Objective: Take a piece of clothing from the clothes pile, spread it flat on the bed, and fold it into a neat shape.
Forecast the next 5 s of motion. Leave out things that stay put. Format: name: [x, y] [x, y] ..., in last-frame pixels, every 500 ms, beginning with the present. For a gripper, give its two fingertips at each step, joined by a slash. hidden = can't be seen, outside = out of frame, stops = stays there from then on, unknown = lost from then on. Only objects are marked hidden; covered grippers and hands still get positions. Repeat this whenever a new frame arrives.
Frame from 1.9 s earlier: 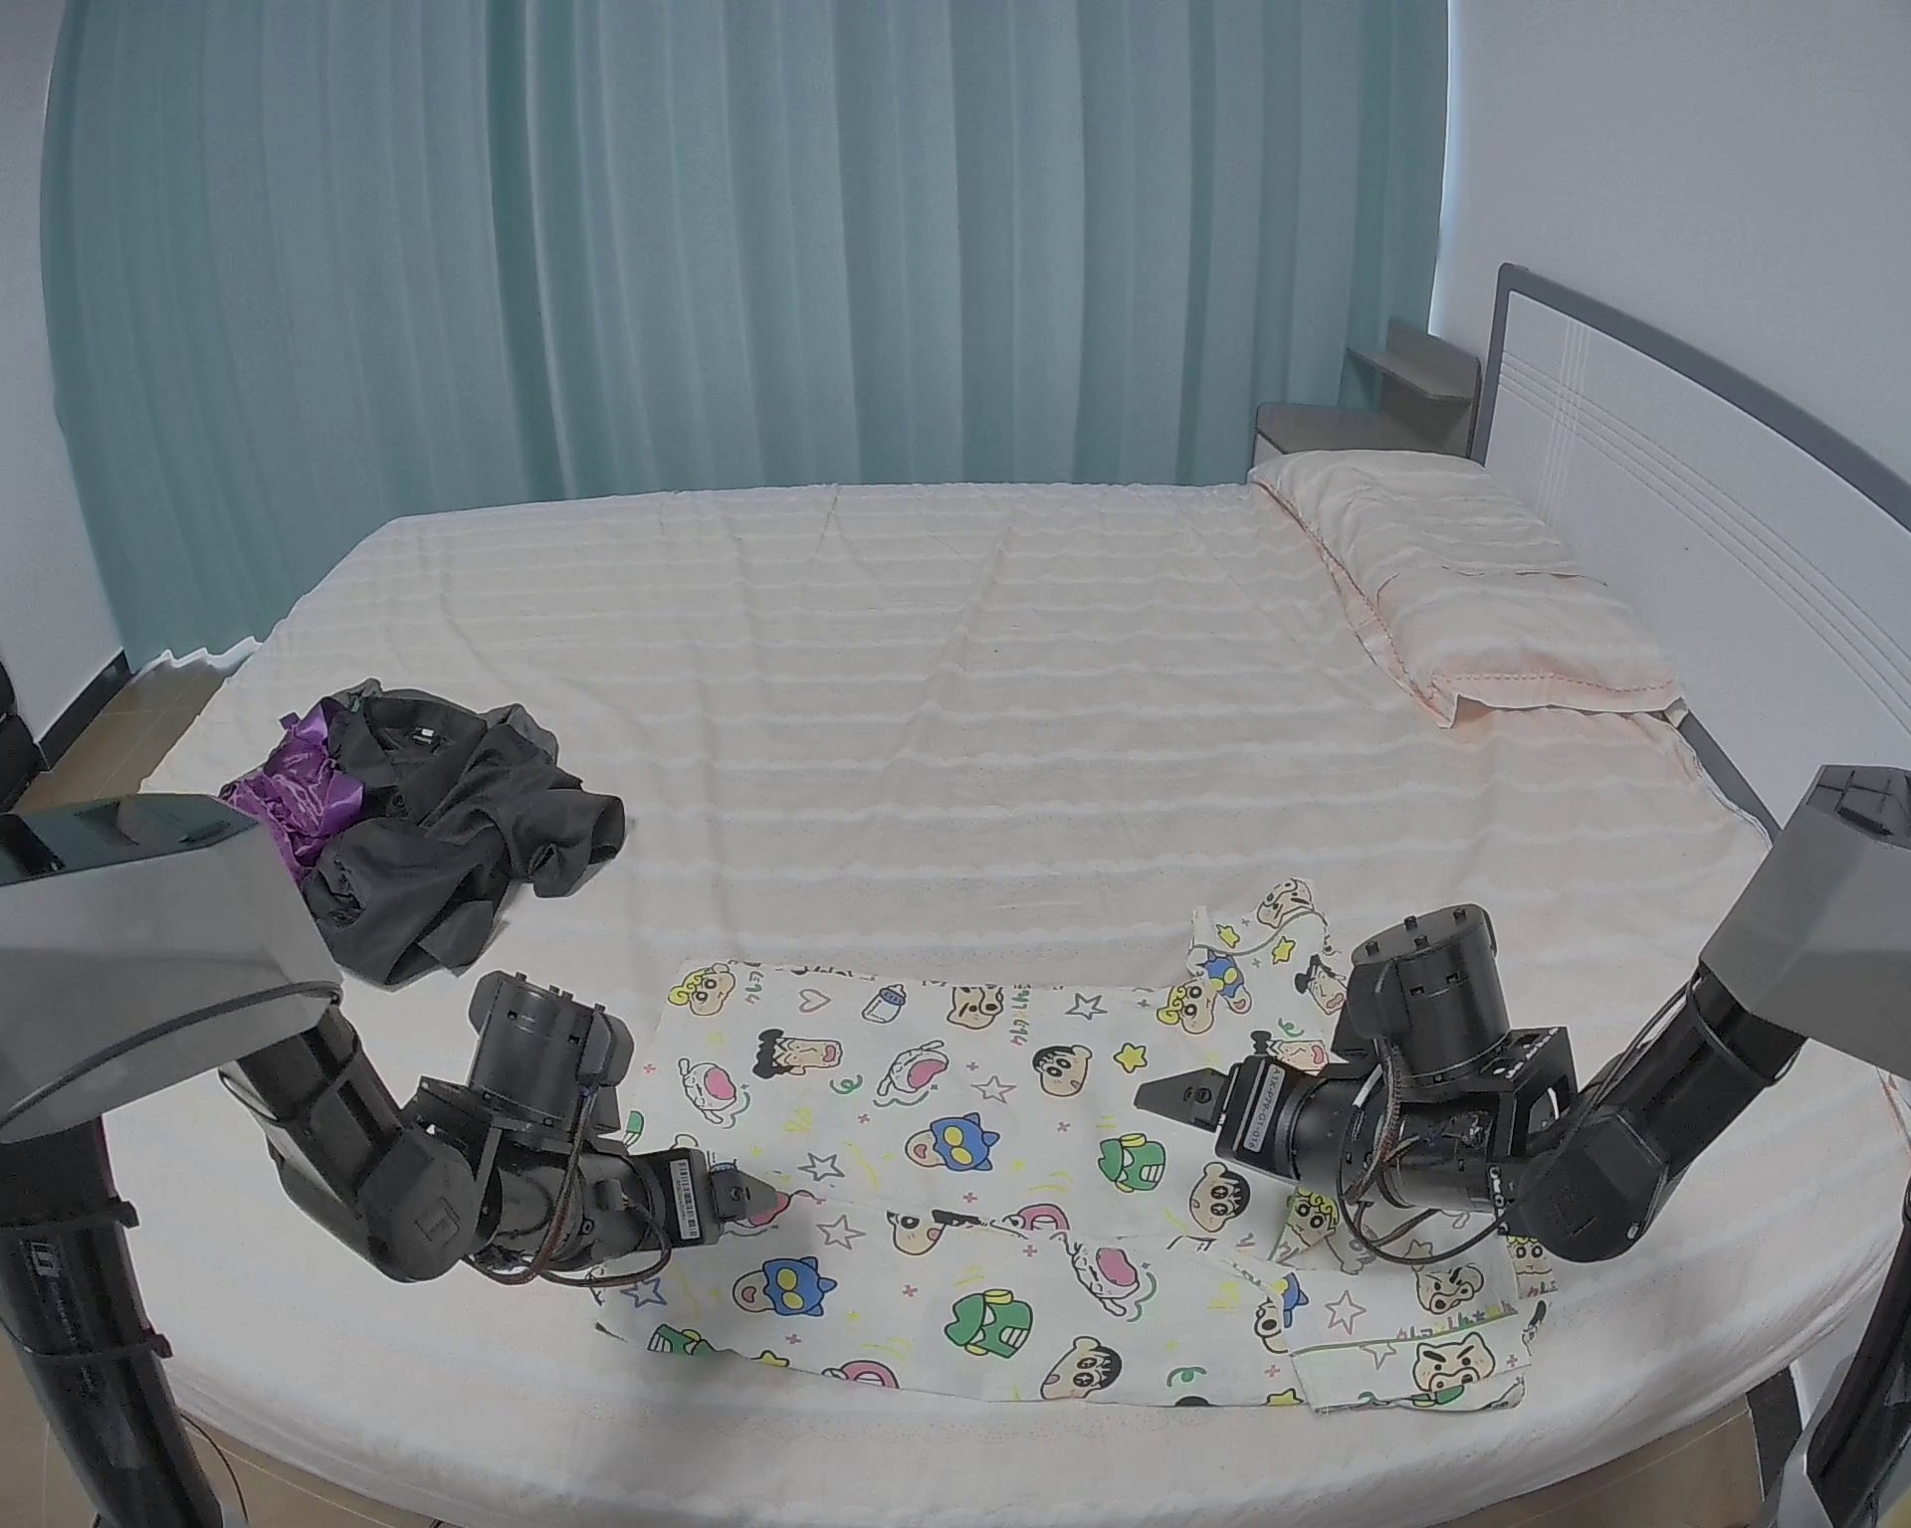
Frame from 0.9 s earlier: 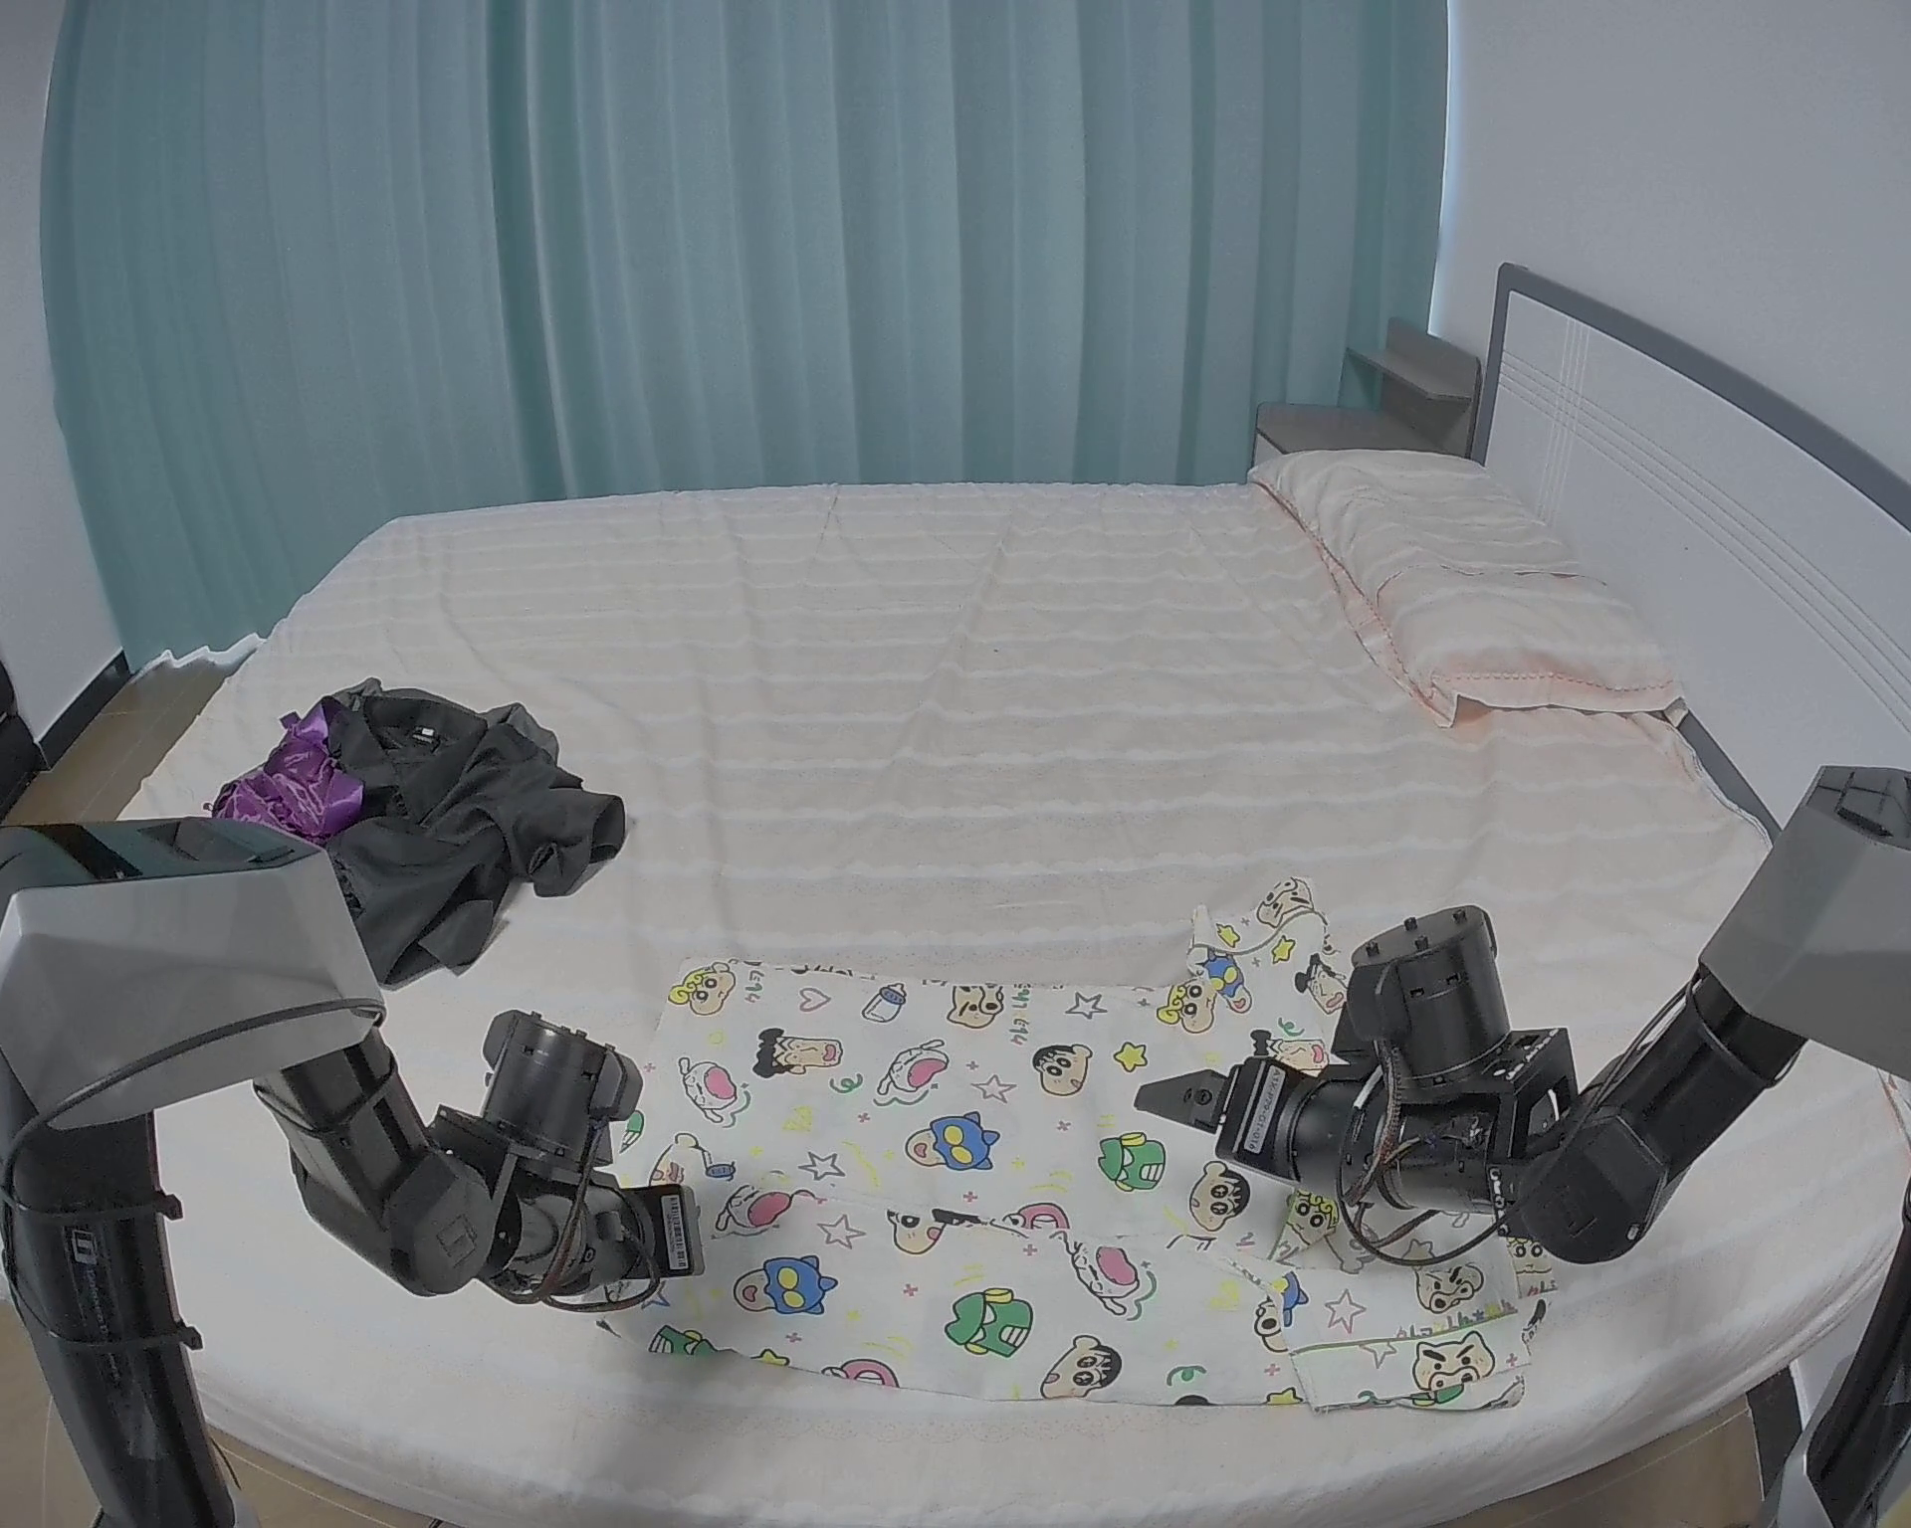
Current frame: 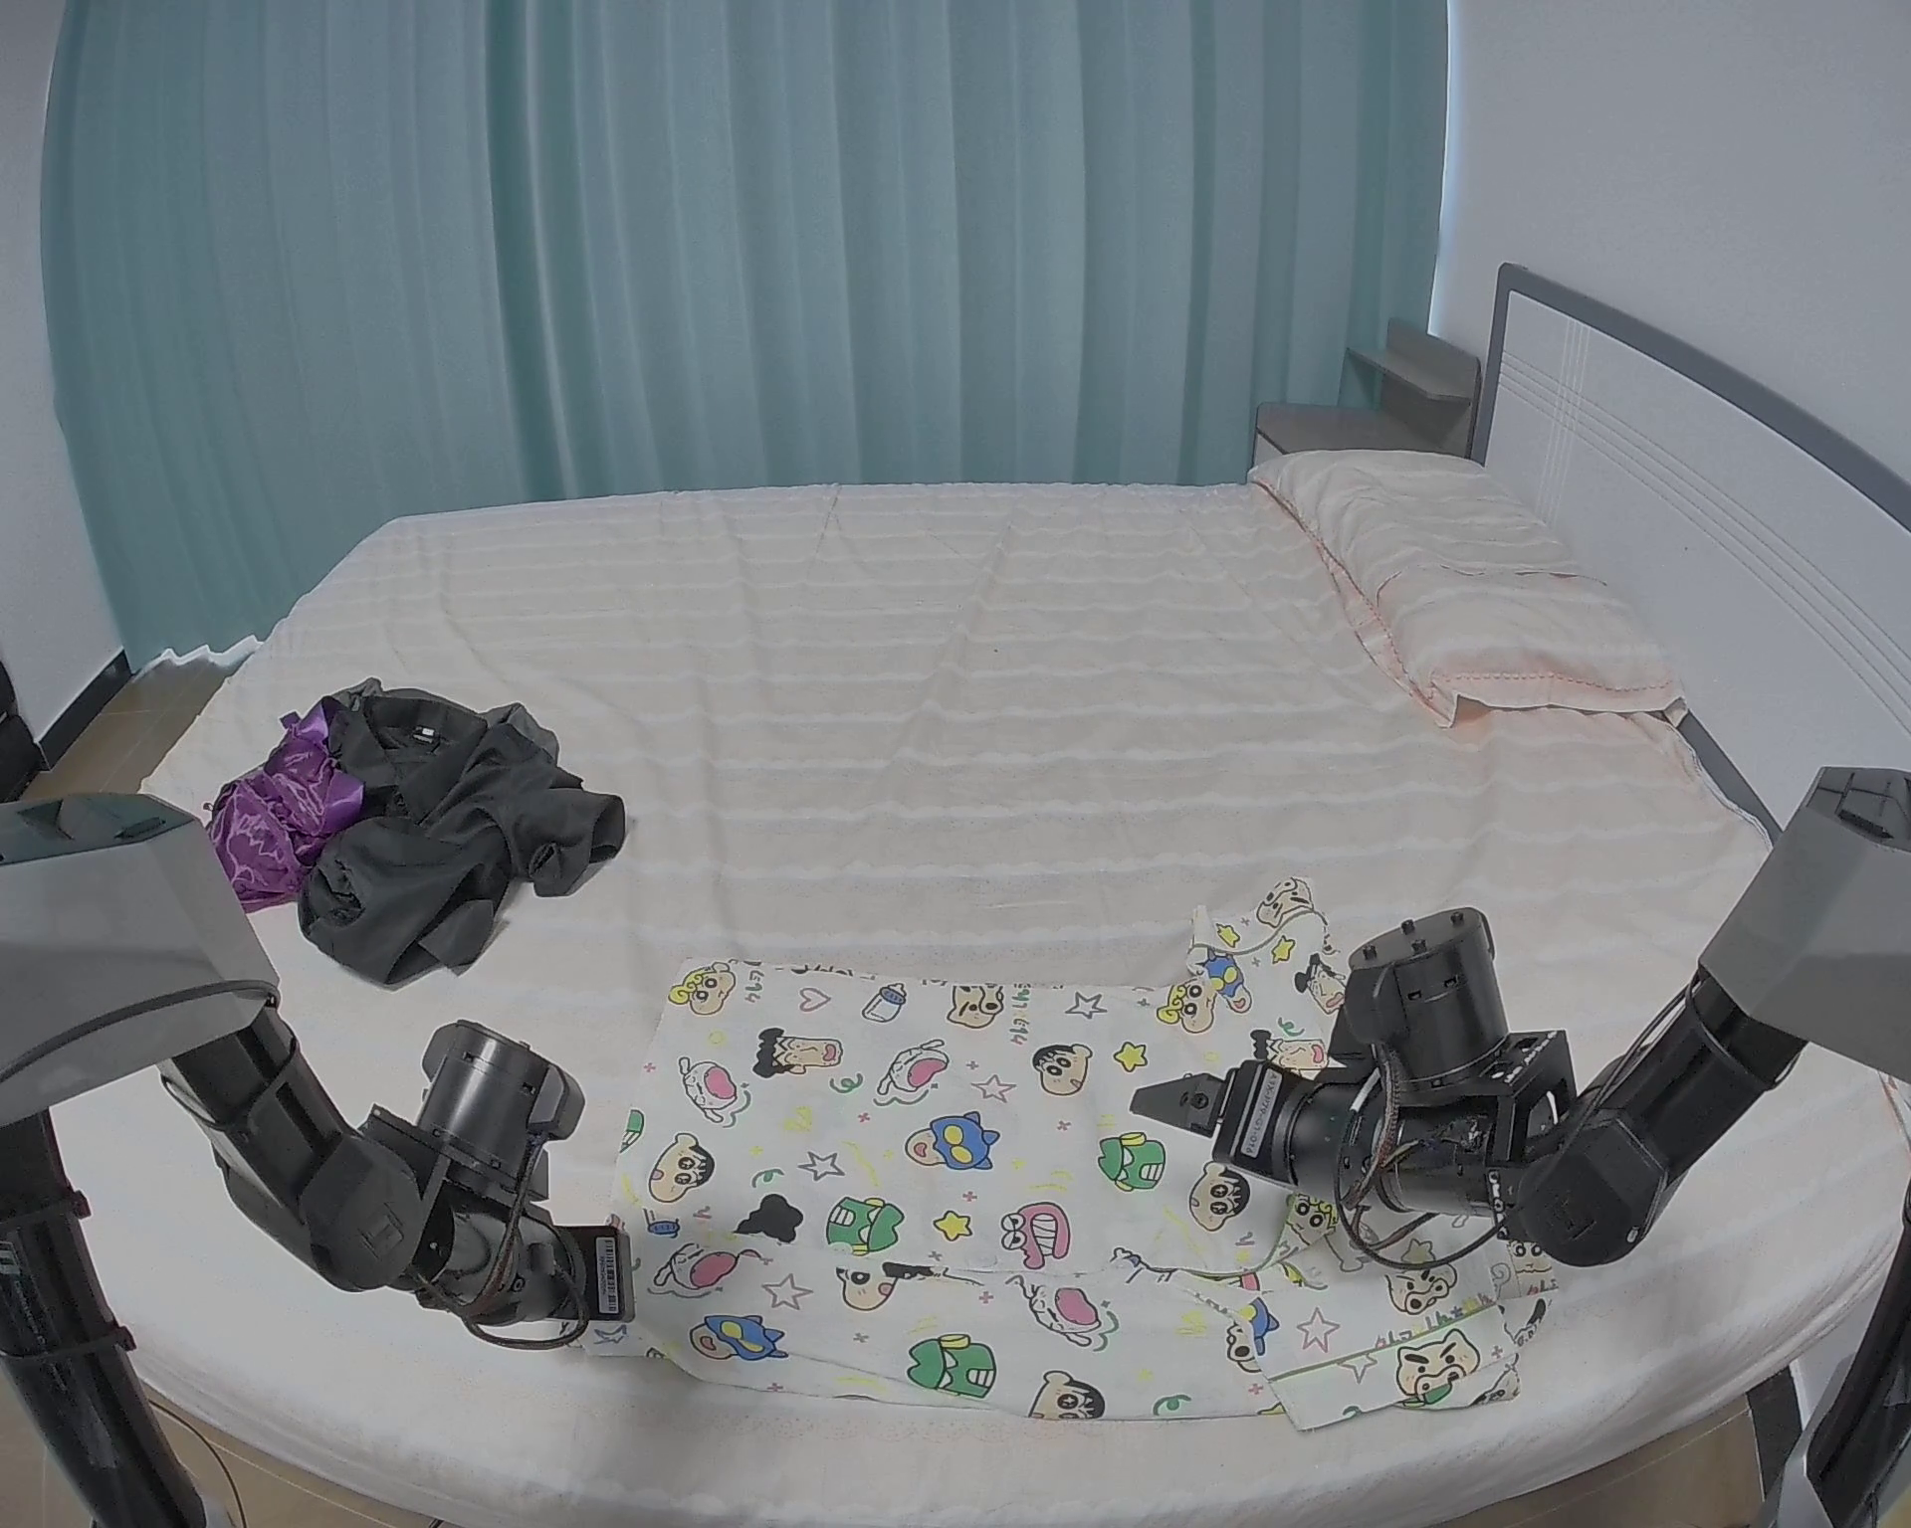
robot's left gripper: [593, 1292]/[599, 1292] [529, 1276]/[670, 1275] [551, 1208]/[686, 1194] [568, 1243]/[702, 1233] [567, 1246]/[701, 1236] [563, 1250]/[697, 1240] [560, 1250]/[695, 1239] [552, 1243]/[686, 1231] [547, 1230]/[680, 1215] [553, 1223]/[683, 1202] [510, 1169]/[637, 1132]
robot's right gripper: [1142, 1100]/[1264, 1150] [1251, 1101]/[1370, 1121] [1442, 1224]/[1537, 1209] [1426, 1285]/[1520, 1263] [1395, 1246]/[1489, 1244] [1386, 1274]/[1484, 1267] [1435, 1277]/[1443, 1276] [1466, 1201]/[1470, 1201] [1470, 1151]/[1474, 1152] [1467, 1141]/[1476, 1142] [1444, 1124]/[1539, 1148]

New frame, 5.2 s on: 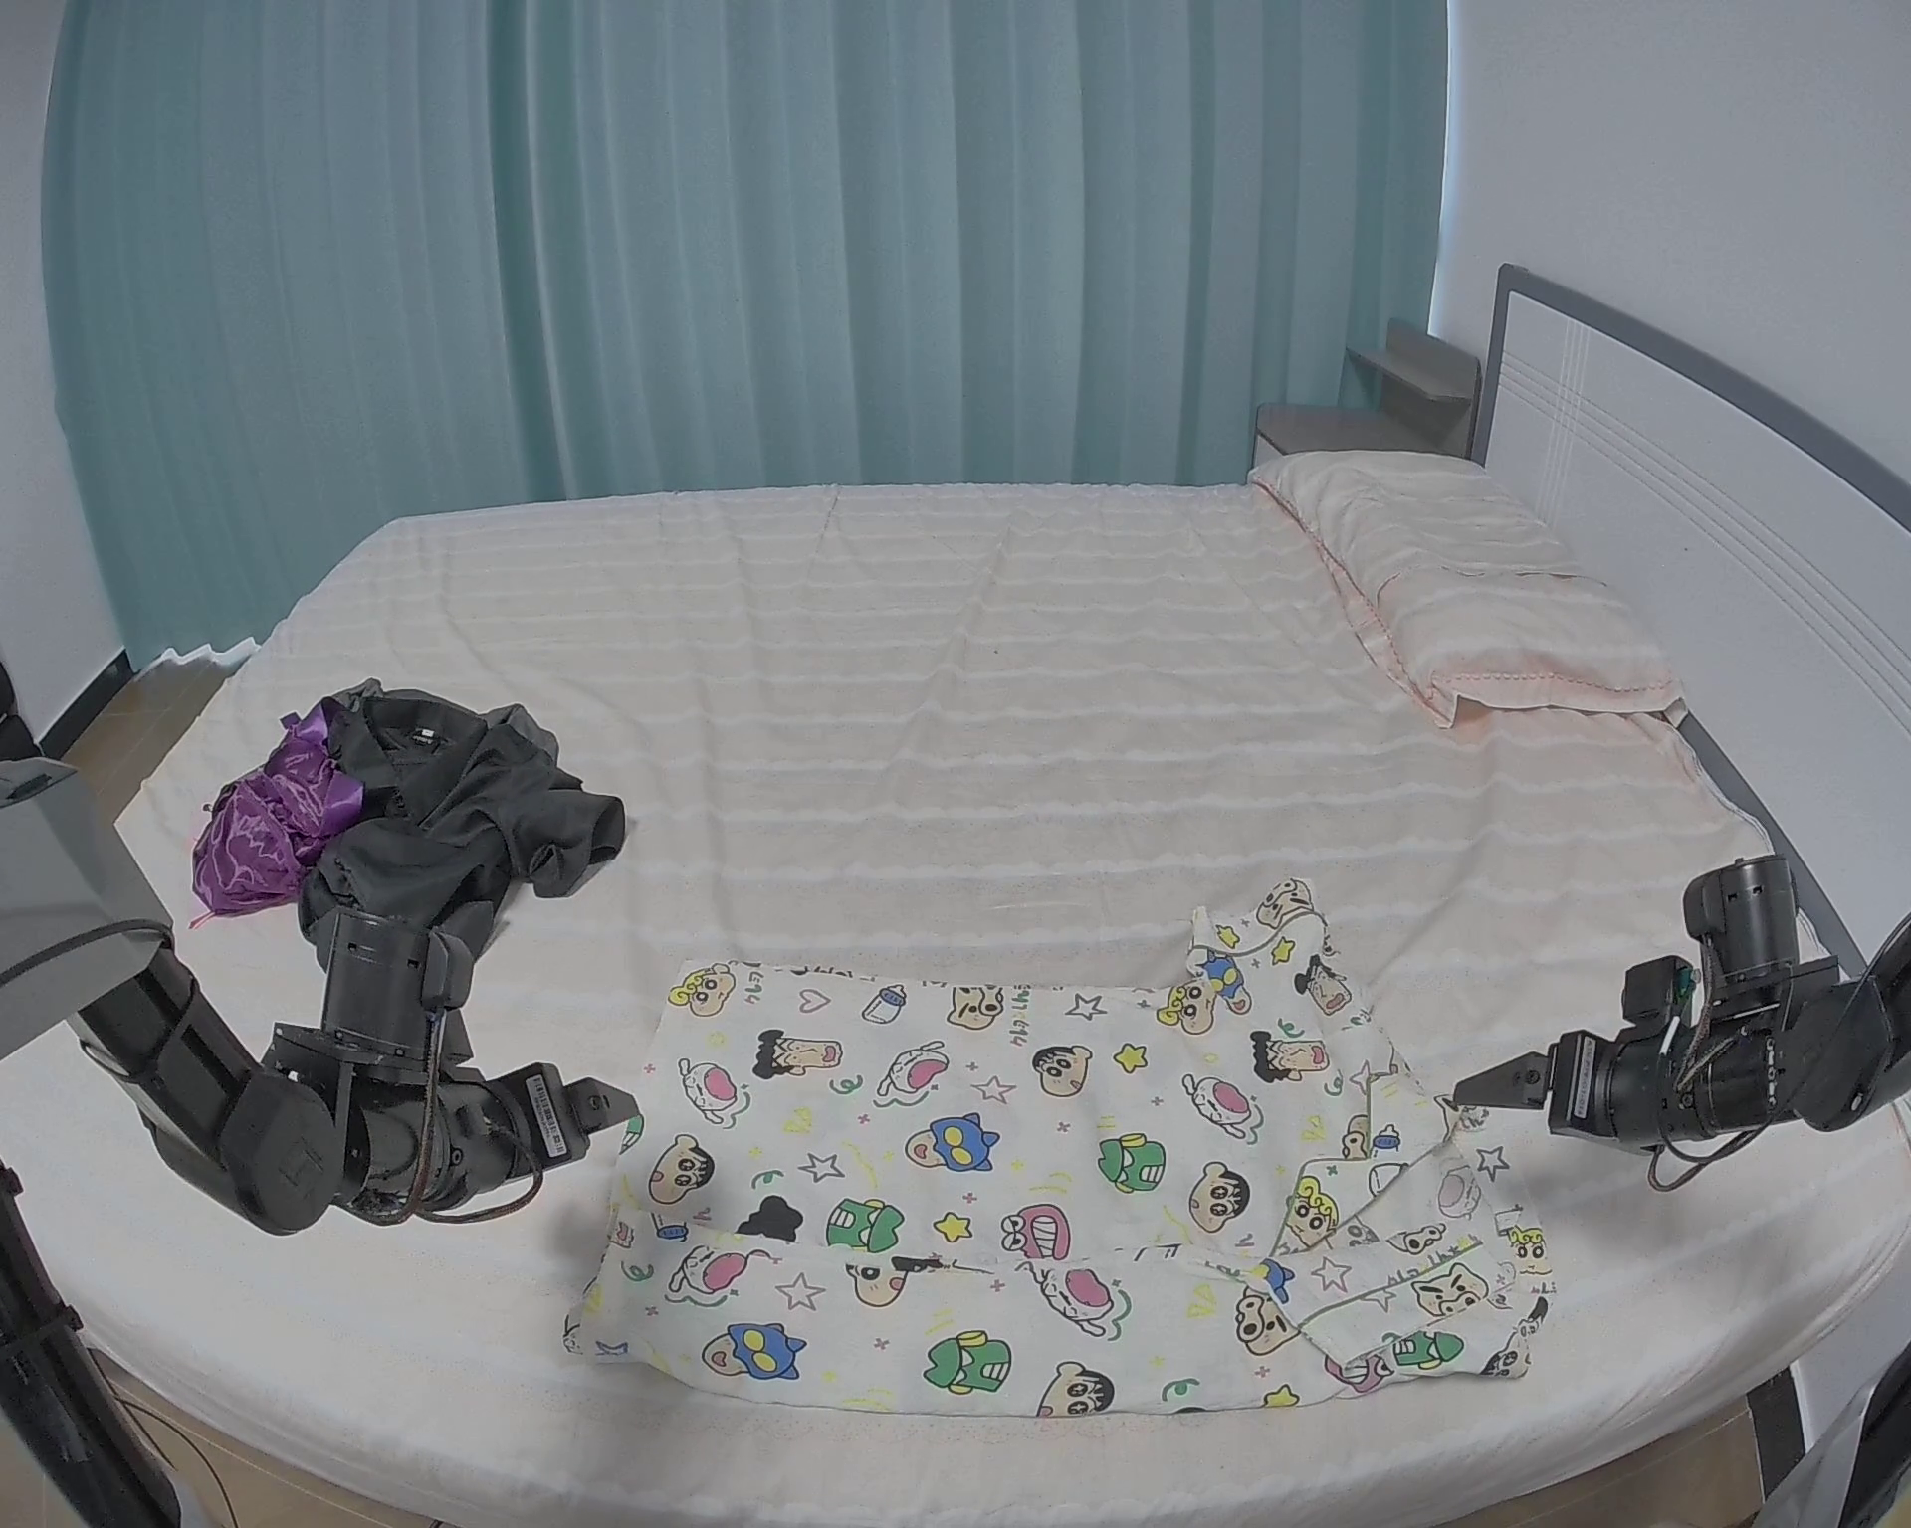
white cartoon-print pajama shirt: [1078, 1179] [1078, 1218] stops
robot's left gripper: [502, 1155]/[627, 1111] [509, 1104]/[632, 1054] [563, 1016]/[680, 975] [633, 1019]/[739, 982] [676, 1039]/[781, 1005] [725, 1021]/[733, 1018] [697, 1010]/[702, 1008] [687, 1010]/[692, 1008] stops
robot's right gripper: [1459, 1095]/[1553, 1124] [1467, 1058]/[1561, 1089] [1453, 1043]/[1544, 1093] [1448, 1050]/[1535, 1113] [1437, 1043]/[1525, 1107] [1396, 980]/[1488, 1046] [1326, 908]/[1424, 970] [1285, 961]/[1384, 1008] [1245, 990]/[1347, 1034] [1270, 1010]/[1300, 1023] [1318, 1017]/[1323, 1019]

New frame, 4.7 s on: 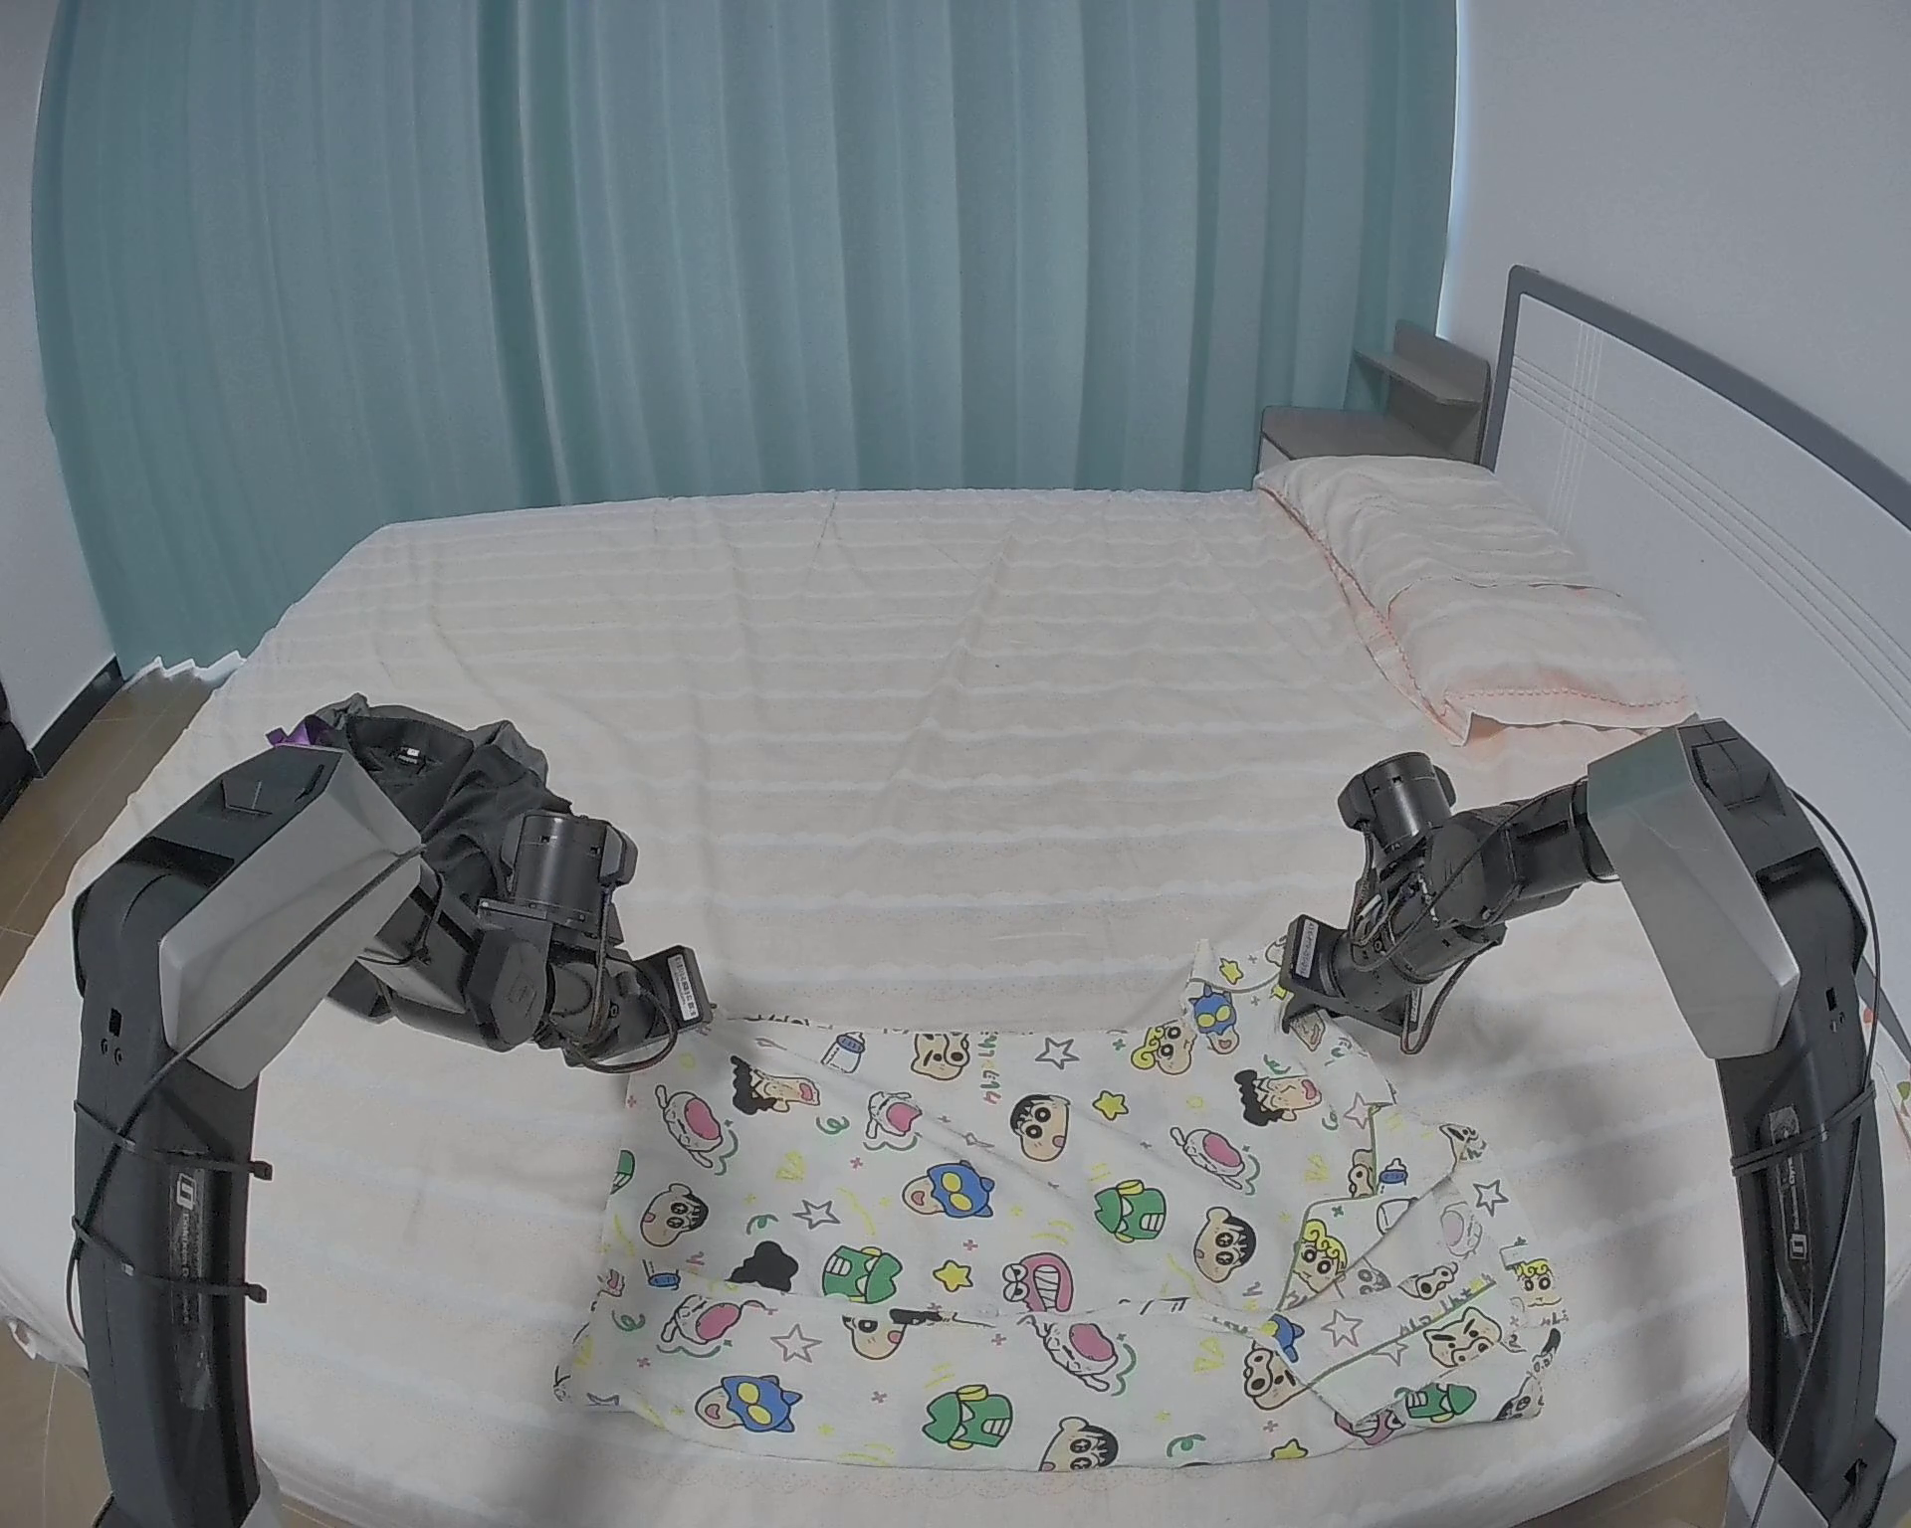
white cartoon-print pajama shirt: [1078, 1227] [1076, 1220] [1072, 1210] [1069, 1200] [1066, 1206] [1063, 1238] [1066, 1280] stops
robot's left gripper: [680, 1019]/[685, 1017] [673, 1007]/[679, 1006] [666, 982]/[672, 980] [669, 969]/[674, 967] [655, 981]/[661, 979] [633, 1038]/[639, 1037] [627, 1128]/[633, 1127] [629, 1222]/[635, 1222] [557, 1222]/[690, 1229] [525, 1177]/[646, 1135] [511, 1196]/[607, 1102]
robot's right gripper: [1292, 1014]/[1297, 1016] [1325, 985]/[1329, 988] [1335, 939]/[1339, 941] [1351, 926]/[1355, 928] [1369, 939]/[1373, 942] [1396, 1010]/[1400, 1012] [1411, 1133]/[1415, 1133] [1426, 1186]/[1430, 1185] [1392, 1223]/[1491, 1198] [1408, 1196]/[1499, 1200] [1371, 1201]/[1439, 1208]

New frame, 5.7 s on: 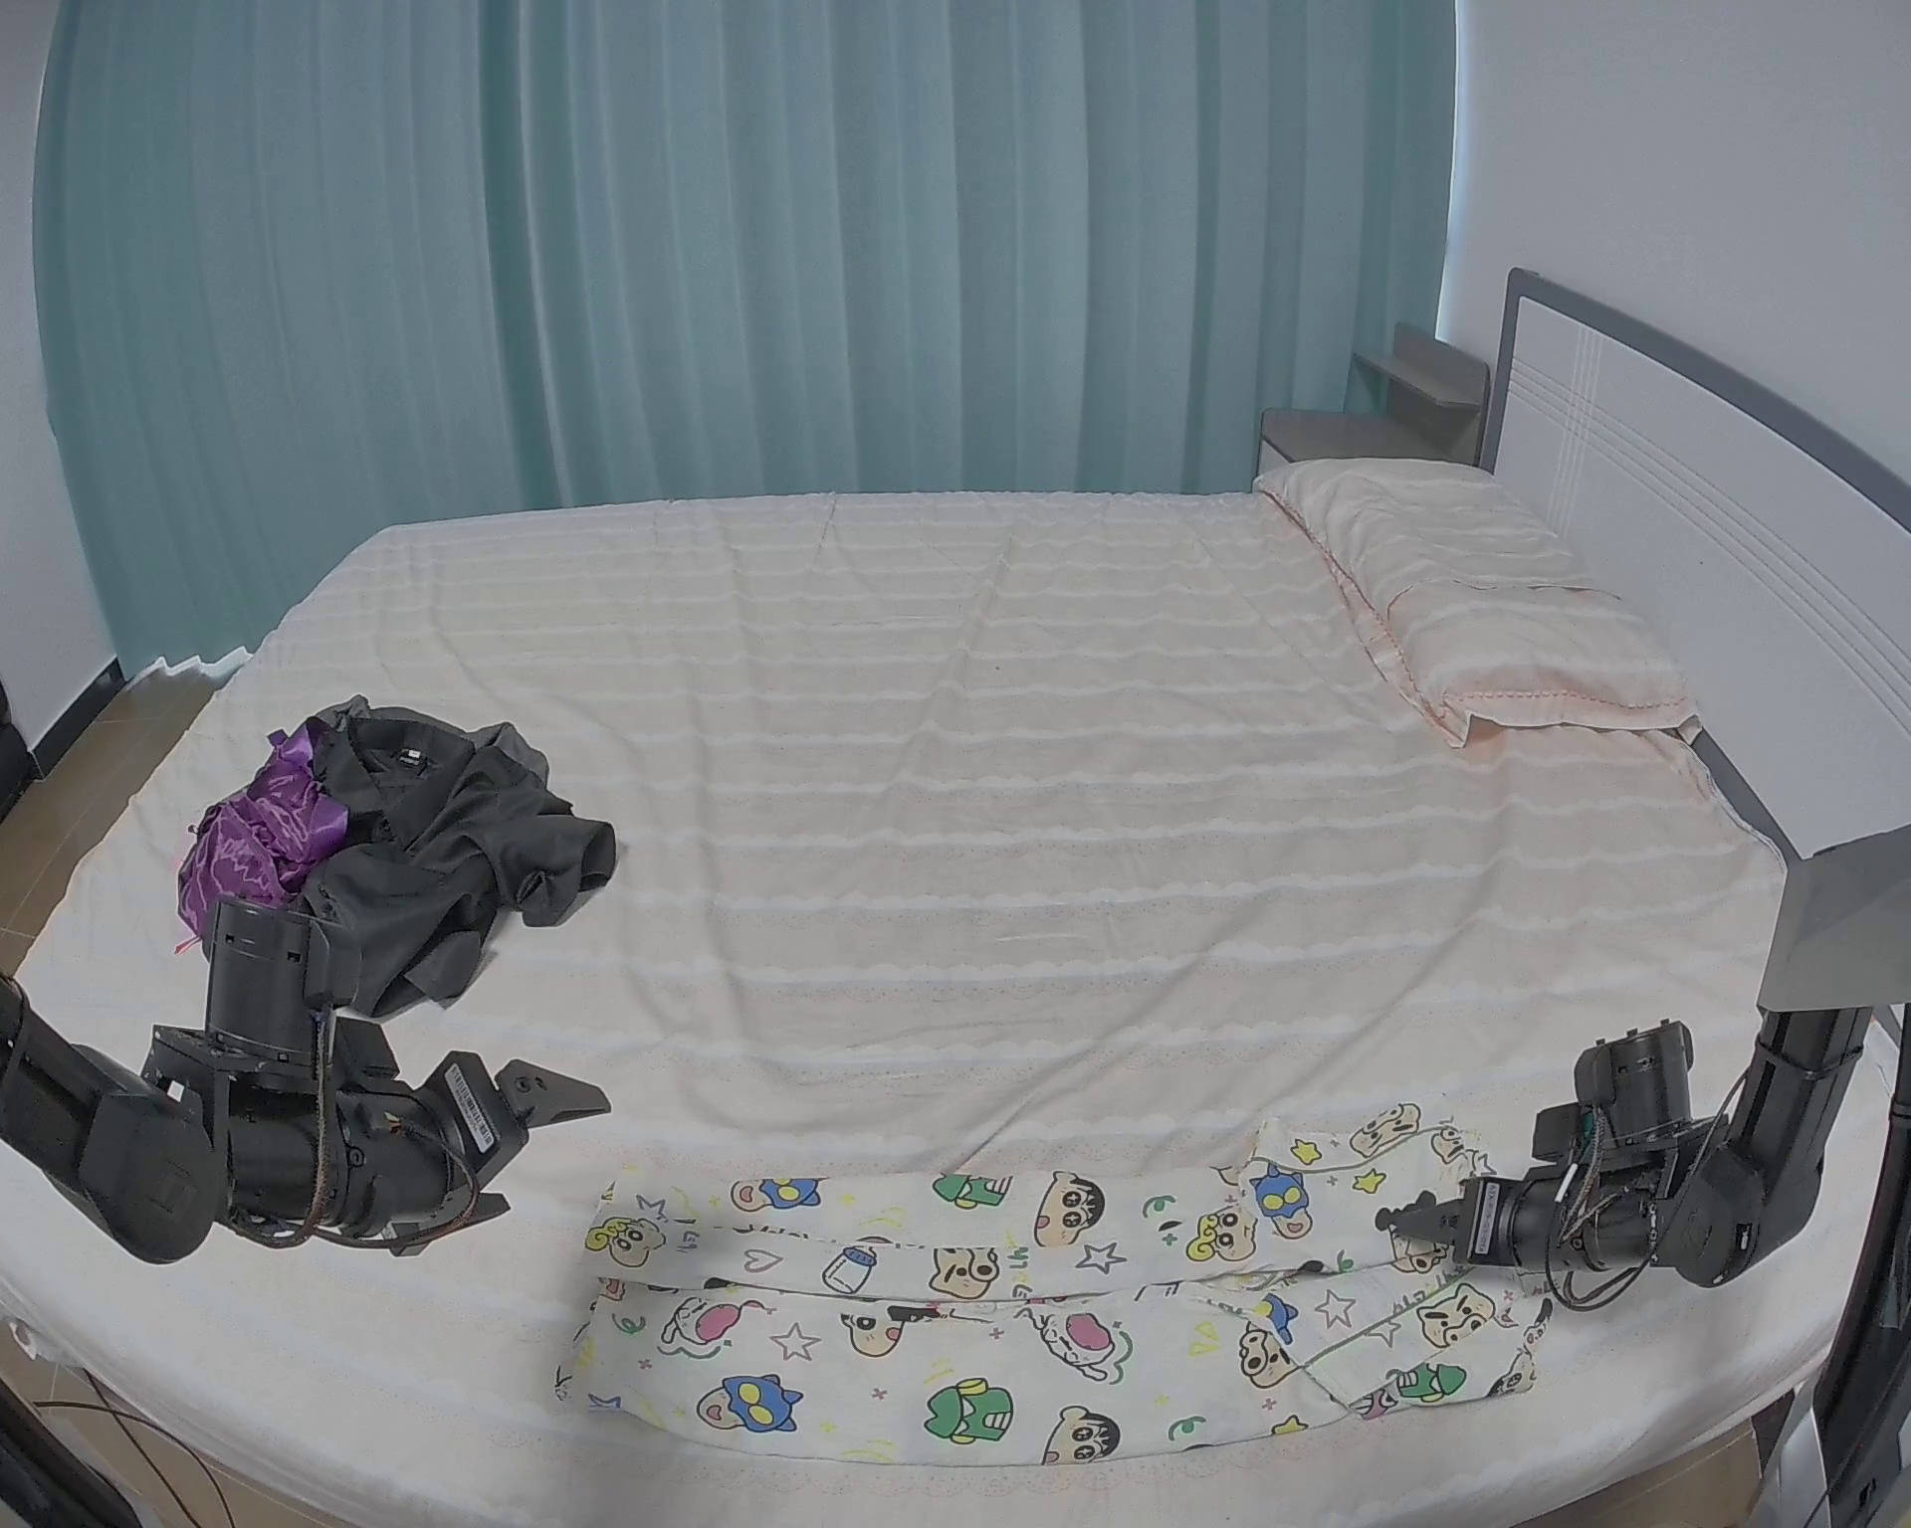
white cartoon-print pajama shirt: [1069, 1292] [1069, 1292] [1069, 1292] [1068, 1257] [1087, 1216] [1128, 1218] [1148, 1228] stops
robot's left gripper: [505, 1202]/[603, 1109] [509, 1202]/[609, 1111] [519, 1228]/[627, 1144] [550, 1247]/[662, 1163] [551, 1221]/[659, 1132] [557, 1203]/[672, 1125] [696, 1140]/[829, 1083] [779, 1205]/[915, 1165] [740, 1240]/[880, 1212] [657, 1232]/[795, 1198] [646, 1215]/[782, 1182]
robot's right gripper: [1402, 1223]/[1477, 1231] [1407, 1115]/[1506, 1138] [1293, 1158]/[1396, 1186] [1301, 1164]/[1398, 1202] [1307, 1157]/[1401, 1202] [1313, 1108]/[1400, 1162] [1311, 1112]/[1399, 1166] stops

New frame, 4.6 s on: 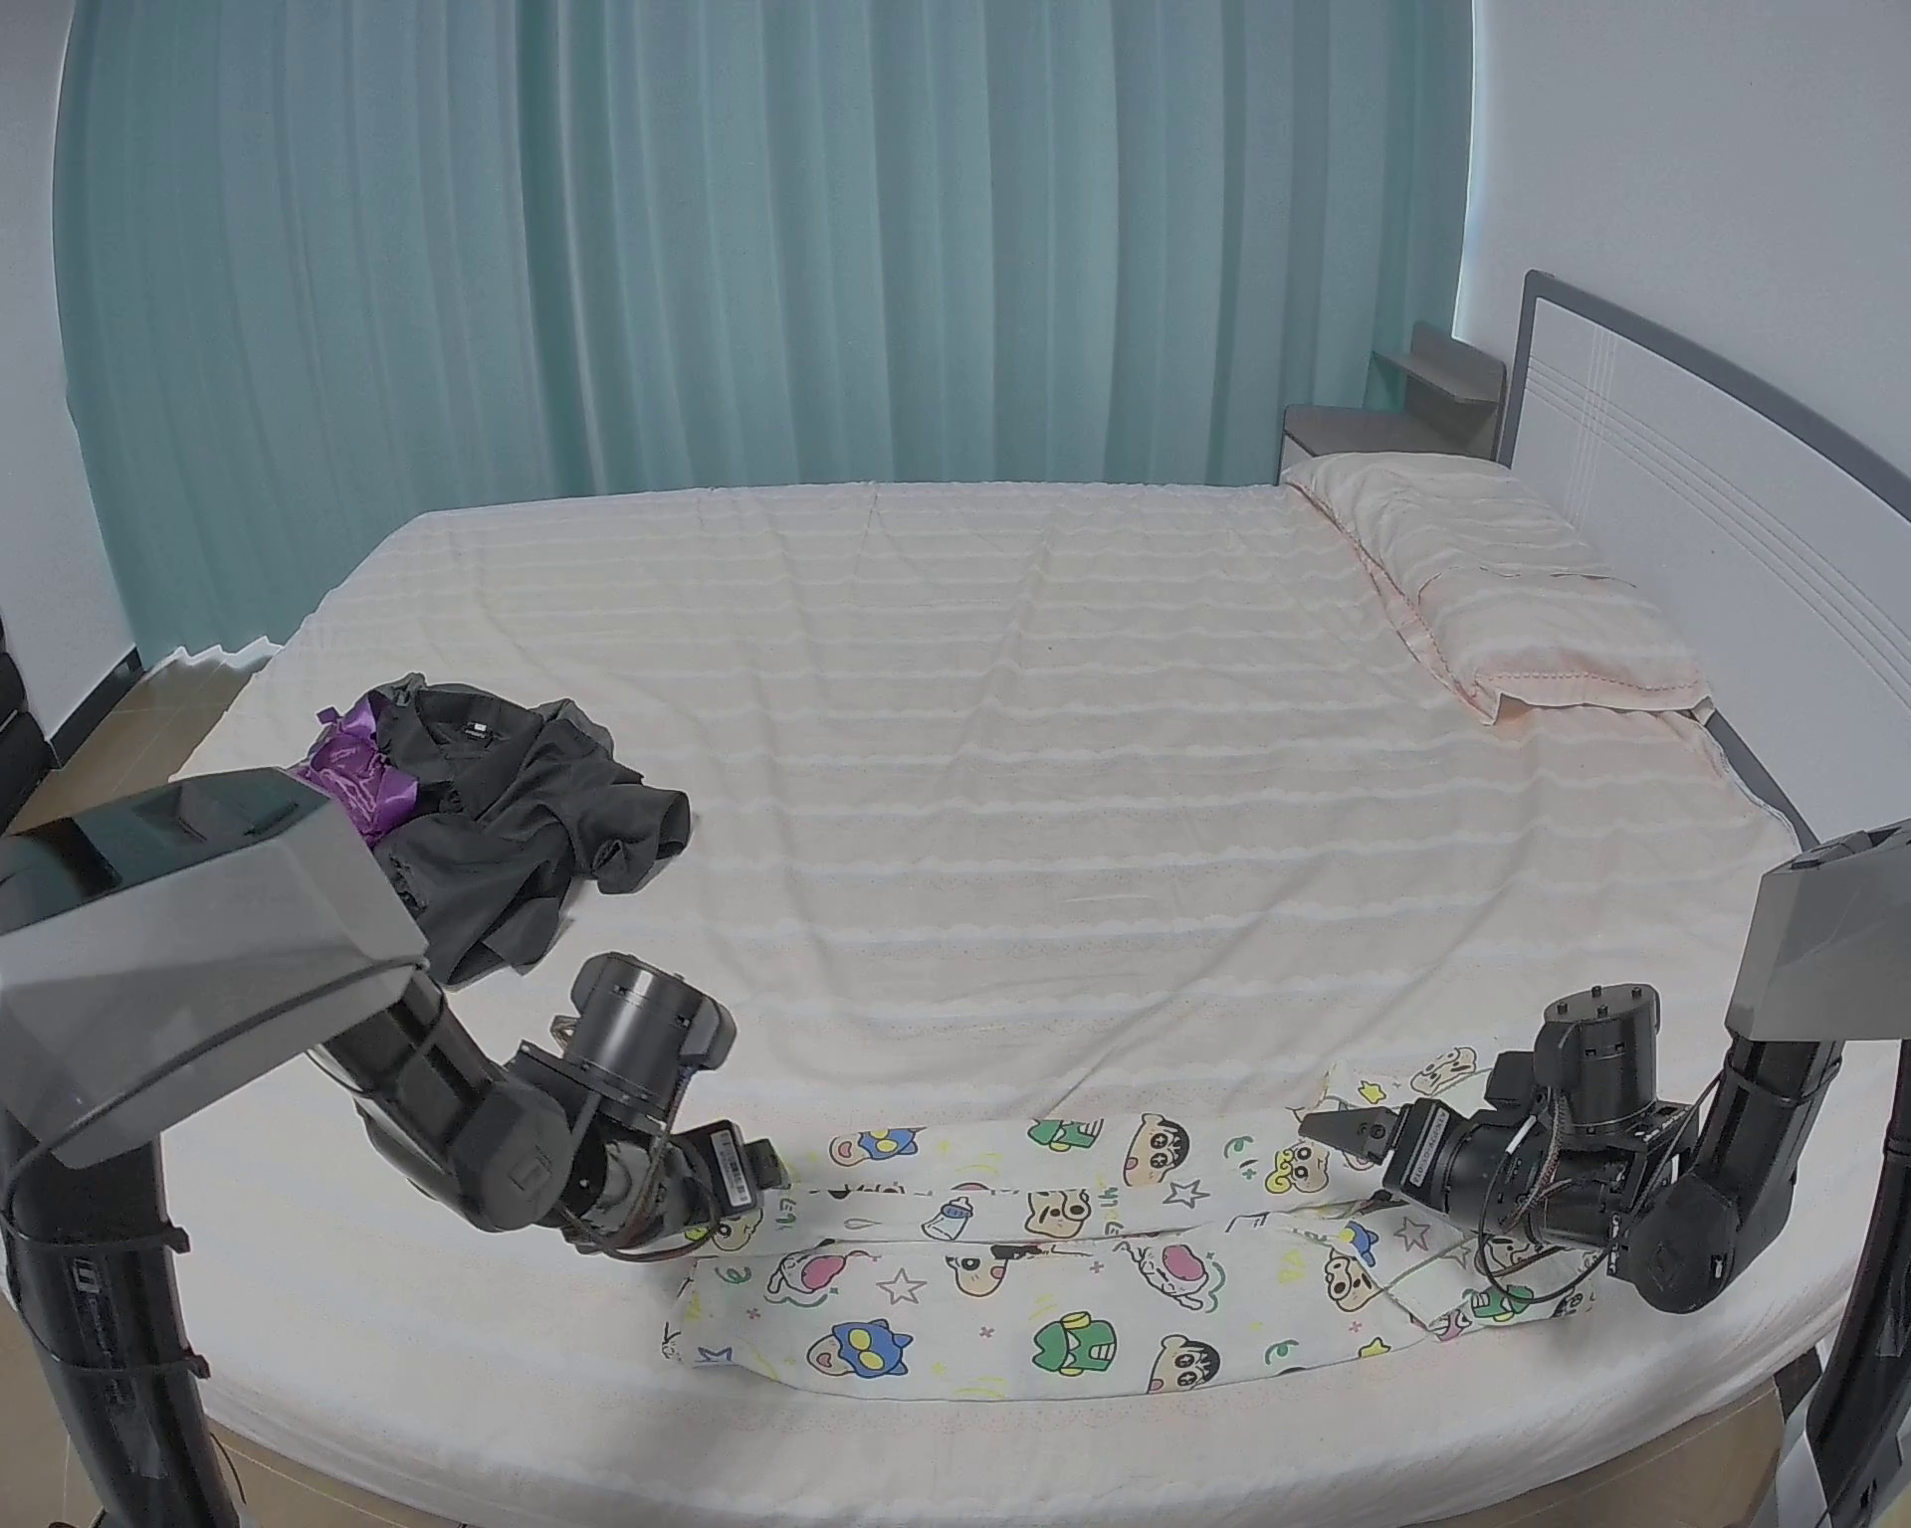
white cartoon-print pajama shirt: [1153, 1232] [1153, 1232] [1153, 1232] [1153, 1232] [1131, 1232] [1061, 1229] [985, 1223] [920, 1218] [855, 1213] [891, 1214] [952, 1217]
robot's left gripper: [637, 1218]/[773, 1179] [654, 1221]/[791, 1196] [668, 1255]/[806, 1251] [743, 1244]/[782, 1243] [734, 1242]/[742, 1241] [625, 1186]/[633, 1185] [468, 1114]/[475, 1112] [291, 1051]/[296, 1047] [454, 1038]/[462, 1036] [859, 1029]/[870, 1028] [1053, 1049]/[1064, 1047]
robot's right gripper: [1308, 1124]/[1396, 1177] [1308, 1125]/[1396, 1177] [1308, 1125]/[1396, 1177] [1307, 1125]/[1396, 1177] [1315, 1104]/[1400, 1160] [1357, 1043]/[1432, 1110] [1384, 1012]/[1456, 1084] [1385, 1013]/[1456, 1085] [1382, 1016]/[1454, 1087] [1378, 1021]/[1450, 1092] [1368, 1029]/[1441, 1098]

